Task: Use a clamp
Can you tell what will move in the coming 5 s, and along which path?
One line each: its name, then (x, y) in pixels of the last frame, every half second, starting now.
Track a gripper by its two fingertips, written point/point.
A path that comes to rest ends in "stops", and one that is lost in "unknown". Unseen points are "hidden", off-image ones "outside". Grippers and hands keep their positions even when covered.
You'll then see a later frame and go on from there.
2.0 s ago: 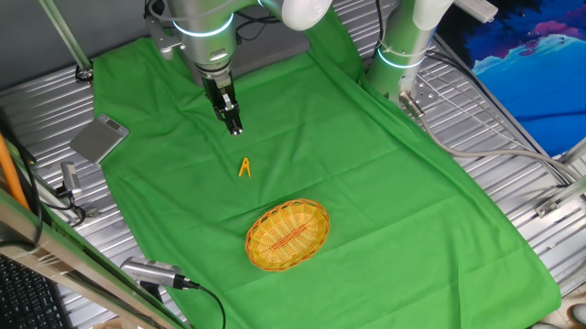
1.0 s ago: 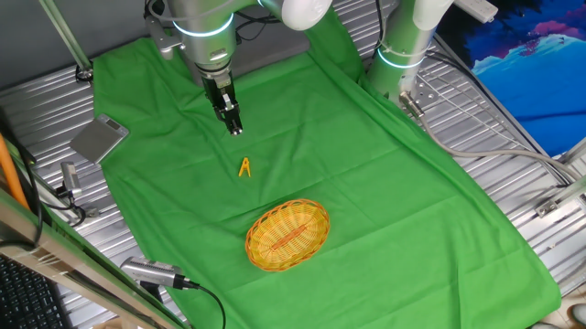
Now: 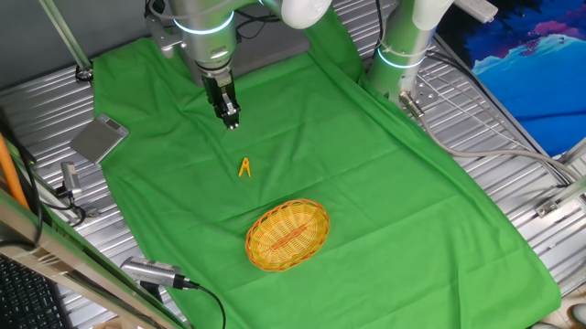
gripper: (231, 129)/(222, 113) (227, 122)/(226, 121) (227, 121)/(227, 121) (220, 125)/(220, 125) (196, 137)/(196, 137) (191, 144)/(191, 144) (197, 153)/(197, 153) (207, 158)/(207, 158) stops

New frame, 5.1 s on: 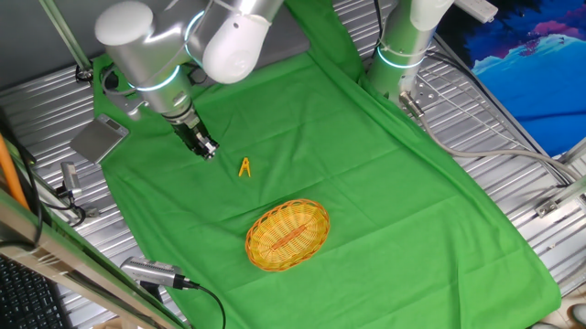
gripper: (209, 159)/(209, 159) (209, 159)/(209, 159) (222, 170)/(222, 170) (231, 170)/(230, 168) (239, 173)/(229, 167) (240, 175)/(229, 169) (242, 175)/(227, 167) (242, 176)/(224, 167) stops

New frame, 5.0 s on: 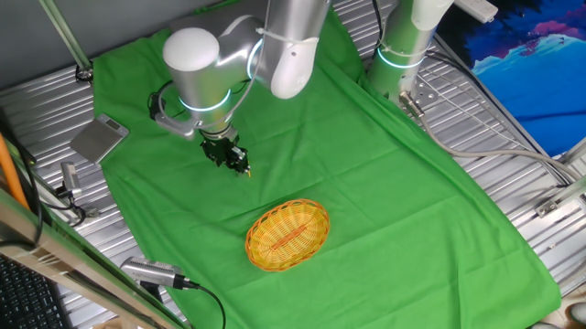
gripper: (240, 174)/(221, 166) (240, 175)/(221, 167) (237, 175)/(218, 166) (229, 166)/(210, 158) (228, 164)/(209, 156) (232, 171)/(213, 163) (239, 176)/(219, 167) (242, 177)/(217, 165) (243, 177)/(217, 166) (238, 172)/(217, 164) (226, 163)/(207, 156)

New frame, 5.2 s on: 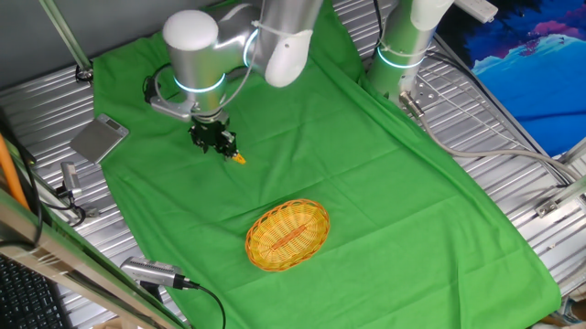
gripper: (226, 159)/(207, 152) (227, 155)/(208, 148) (223, 152)/(202, 146) (227, 154)/(200, 149) (230, 152)/(205, 153) (234, 150)/(212, 155) (237, 149)/(216, 155) (238, 147)/(217, 154) stops

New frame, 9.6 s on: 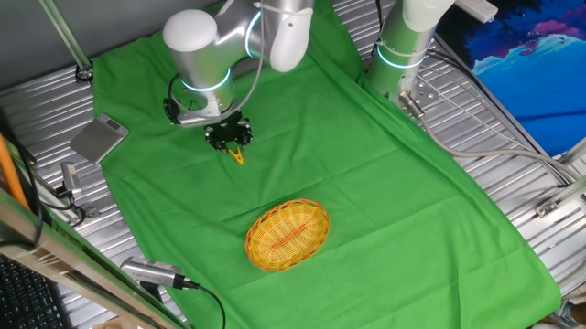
yellow clothespin clamp: (237, 155) (237, 155) (237, 155) (236, 156) (233, 156) (229, 156) (223, 156) (222, 162) (223, 173) (224, 178) (225, 183)
gripper: (242, 149)/(228, 152) (242, 149)/(228, 152) (240, 150)/(230, 152) (237, 151)/(233, 151) (237, 149)/(233, 150) (235, 148)/(231, 148) (227, 148)/(223, 148) (227, 155)/(223, 154) (229, 165)/(225, 164) (228, 169)/(225, 169) (228, 174)/(225, 175)

